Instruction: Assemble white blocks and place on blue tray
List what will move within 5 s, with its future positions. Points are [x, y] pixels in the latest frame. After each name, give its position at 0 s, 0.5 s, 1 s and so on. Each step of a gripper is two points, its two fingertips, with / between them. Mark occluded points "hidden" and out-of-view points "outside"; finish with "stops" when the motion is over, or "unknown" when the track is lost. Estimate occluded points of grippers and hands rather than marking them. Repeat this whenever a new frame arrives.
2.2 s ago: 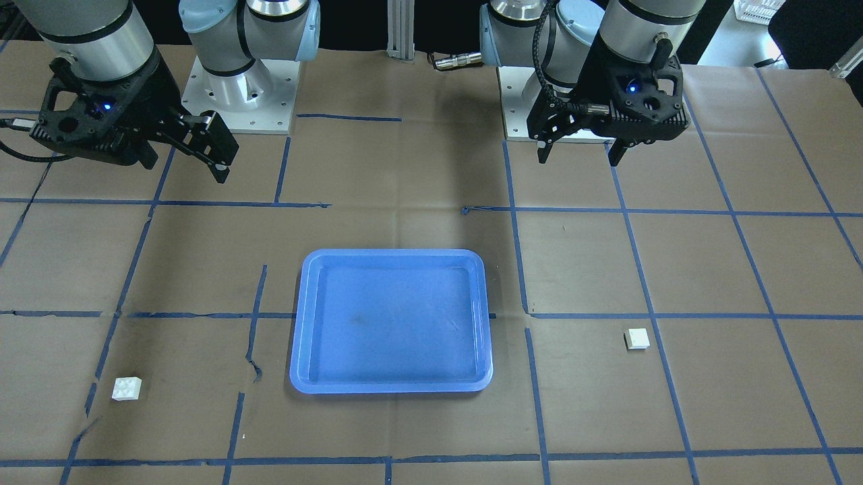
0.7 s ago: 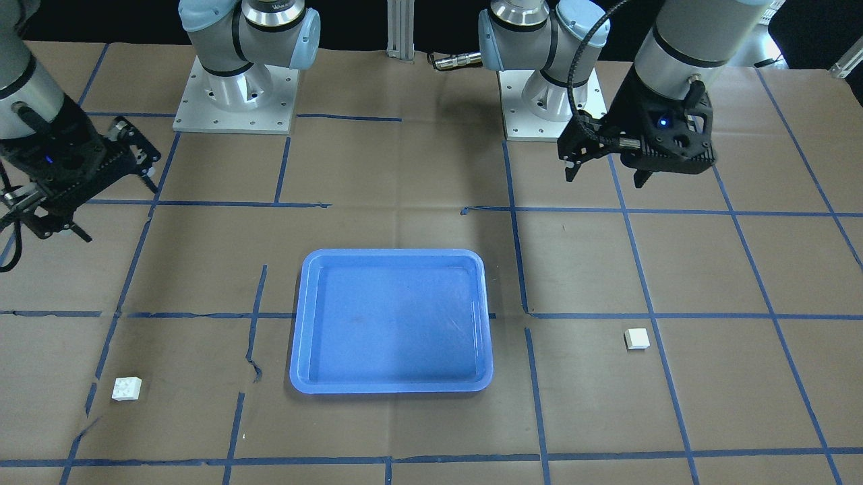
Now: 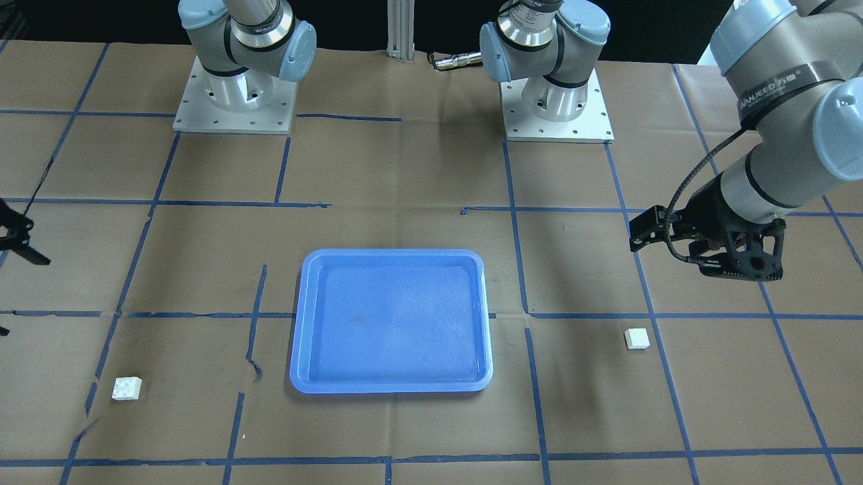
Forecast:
white block: [636, 338] [636, 338] [636, 338] [636, 339] [635, 340] [622, 342] [580, 338] [495, 323] [410, 307] [397, 301] [393, 301]
white block: [127, 388] [127, 388] [127, 388] [127, 388] [127, 388] [127, 388] [125, 386] [120, 380] [115, 373] [157, 310] [178, 286]
robot's left gripper: [685, 252]/[631, 246] [669, 301]/[621, 298] [664, 325]/[617, 323] [657, 332]/[619, 331] [640, 332]/[621, 332] [644, 337]/[625, 337] [587, 341]/[568, 335] [486, 333]/[470, 320] [422, 314]/[415, 297] [404, 306]/[400, 289] [402, 310]/[399, 293]
robot's right gripper: [43, 266]/[3, 329] [35, 330]/[13, 396] [77, 352]/[66, 411] [111, 346]/[103, 400] [117, 360]/[106, 414] [125, 361]/[115, 415] [130, 372]/[124, 405] [127, 379]/[123, 400] [121, 364]/[115, 385] [167, 301]/[160, 321] [194, 269]/[188, 288]

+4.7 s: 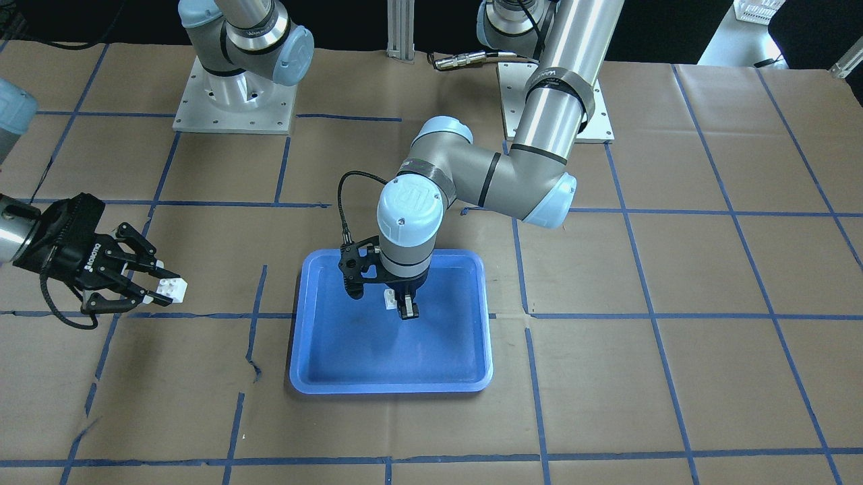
white block: [171, 290] [181, 284] [191, 278] [220, 281] [259, 289] [298, 297] [334, 302] [358, 305] [366, 304] [374, 303] [377, 303]
robot's left gripper: [402, 307]/[399, 290] [402, 311]/[399, 292] [404, 317]/[398, 279] [422, 297]/[409, 254] [489, 265]/[451, 230] [533, 194]/[474, 175] [544, 168]/[481, 157] [551, 166]/[487, 156] [556, 159]/[493, 150] [564, 160]/[500, 151] [564, 159]/[501, 151]
robot's right gripper: [180, 283]/[173, 303] [198, 268]/[192, 287] [201, 268]/[195, 287] [208, 269]/[202, 288] [255, 275]/[251, 293] [303, 285]/[299, 303] [346, 297]/[342, 315] [364, 298]/[361, 315] [373, 297]/[370, 314] [377, 296]/[375, 313] [381, 296]/[378, 313]

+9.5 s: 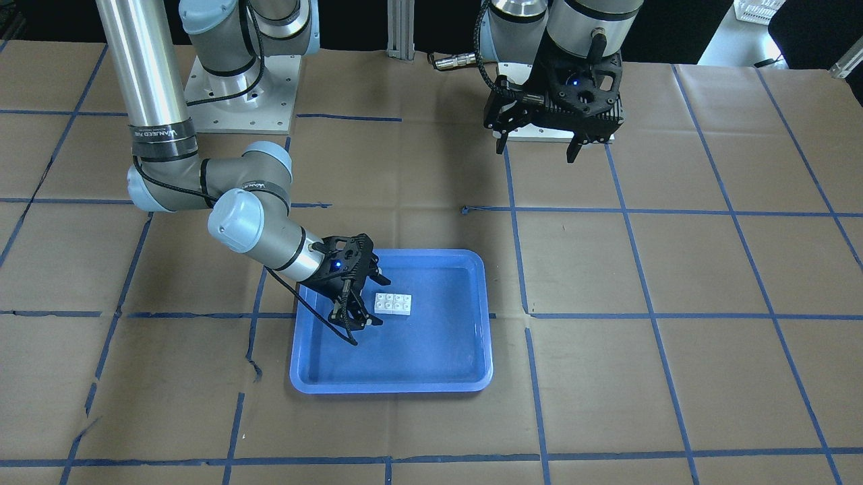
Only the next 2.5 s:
robot's right gripper: [387, 285]/[380, 322] [379, 281]/[365, 328] [330, 259]/[294, 304] [241, 249]/[175, 270] [209, 187]/[139, 184] [223, 174]/[154, 168]

